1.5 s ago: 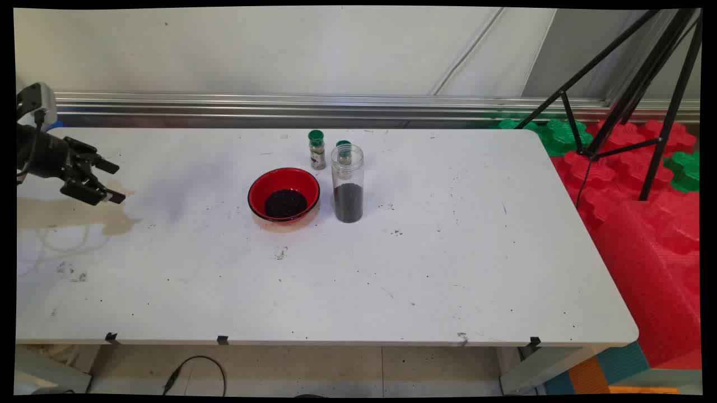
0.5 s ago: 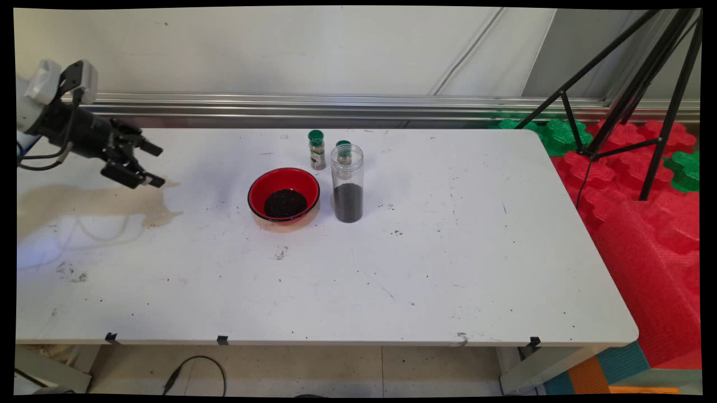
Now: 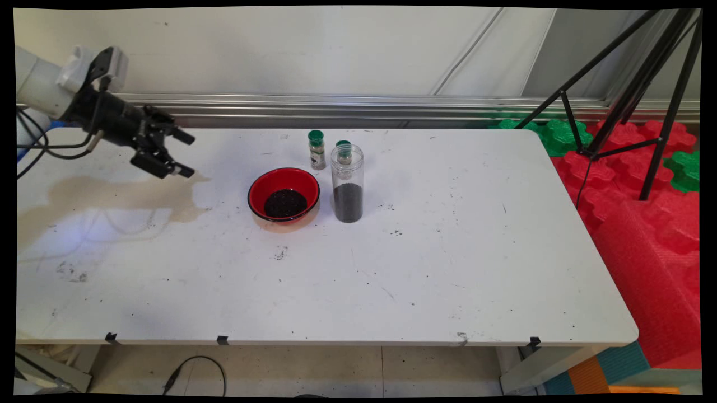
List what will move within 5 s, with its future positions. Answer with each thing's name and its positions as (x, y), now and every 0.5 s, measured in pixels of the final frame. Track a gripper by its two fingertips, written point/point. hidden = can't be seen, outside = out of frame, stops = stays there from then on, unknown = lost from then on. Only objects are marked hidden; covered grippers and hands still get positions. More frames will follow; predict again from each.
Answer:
black robot gripper: (193, 172)/(193, 140) (222, 168)/(224, 134) (252, 163)/(256, 129) (277, 164)/(283, 129) (300, 168)/(305, 133) (319, 176)/(325, 139) (333, 183)/(338, 147) (342, 188)/(346, 152) (347, 191)/(351, 155) (352, 195)/(356, 159) (358, 194)/(359, 162)

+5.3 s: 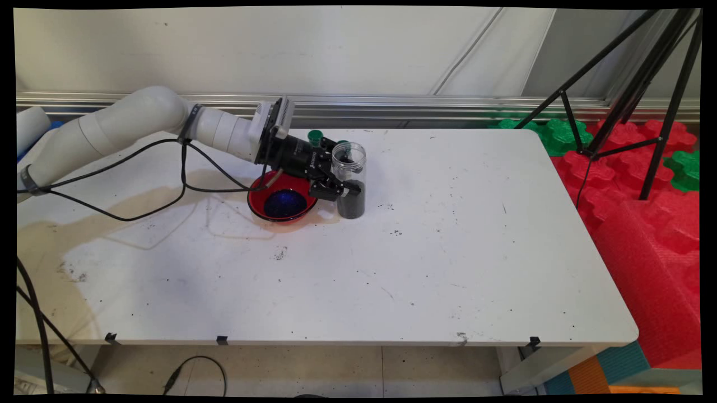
clear jar of black granules: (350, 180) (349, 176) (347, 164) (339, 146) (324, 131) (306, 119) (288, 113) (276, 112) (266, 111) stops
black robot gripper: (361, 190)/(362, 166) (360, 186)/(361, 163) (358, 173)/(359, 150) (349, 156)/(350, 133) (334, 142)/(335, 119) (316, 129)/(317, 107) (299, 122)/(299, 101) (287, 121)/(287, 99) (277, 122)/(276, 99) stops

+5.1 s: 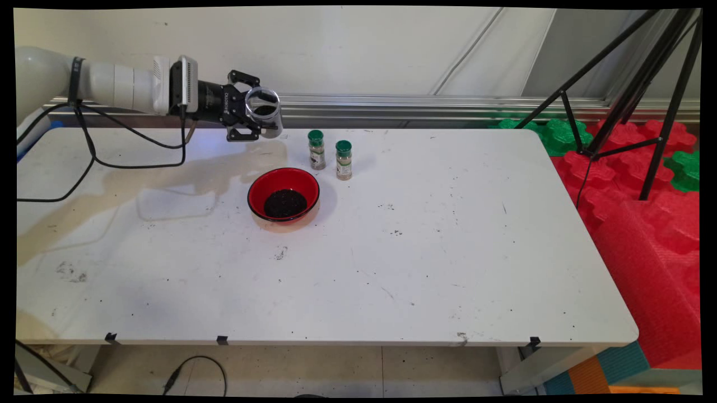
clear jar of black granules: (266, 113) (267, 114) (270, 116) (273, 117) (275, 117) (277, 116) (280, 116) stops
black robot gripper: (277, 127)/(276, 101) (279, 129)/(279, 103) (280, 132)/(283, 107) (283, 133)/(286, 110) (285, 132)/(289, 110) (286, 130)/(291, 110) (288, 127)/(293, 109) (289, 124)/(294, 109) (290, 122)/(296, 113) stops

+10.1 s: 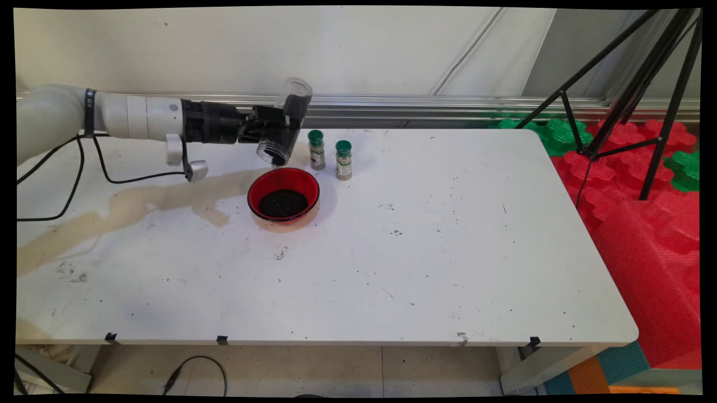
clear jar of black granules: (286, 120) (283, 116) (280, 113) (278, 110) (276, 105) (274, 100) (272, 95) (271, 89) (271, 84) (274, 79) (280, 77)
black robot gripper: (295, 123)/(298, 123) (291, 123)/(296, 117) (288, 123)/(293, 110) (285, 123)/(291, 102) (284, 120)/(289, 94) (283, 116)/(287, 86) (283, 111)/(286, 80) (285, 106)/(286, 73) (287, 100)/(285, 68) (291, 96)/(286, 64) (296, 90)/(292, 62)

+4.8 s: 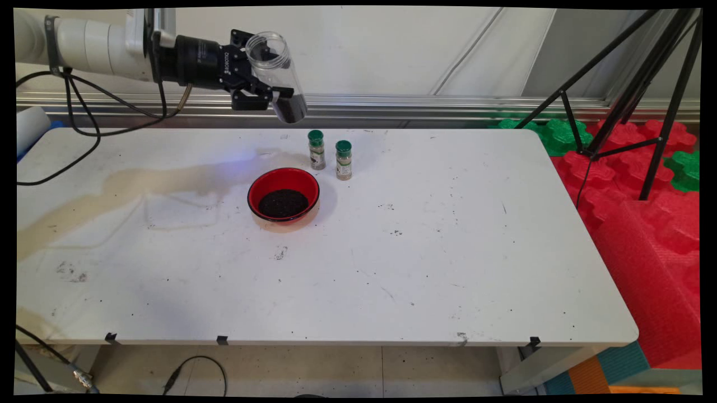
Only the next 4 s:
clear jar of black granules: (277, 78) (284, 77) (295, 84) (308, 101) (321, 120) (337, 143) (347, 156) (353, 164) (353, 170)
black robot gripper: (294, 92)/(289, 63) (300, 89)/(296, 62) (309, 95)/(307, 69) (322, 112)/(321, 87) (334, 131)/(334, 106) (348, 152)/(348, 128) (358, 165)/(358, 142) (365, 173)/(364, 151) (364, 179)/(364, 157)

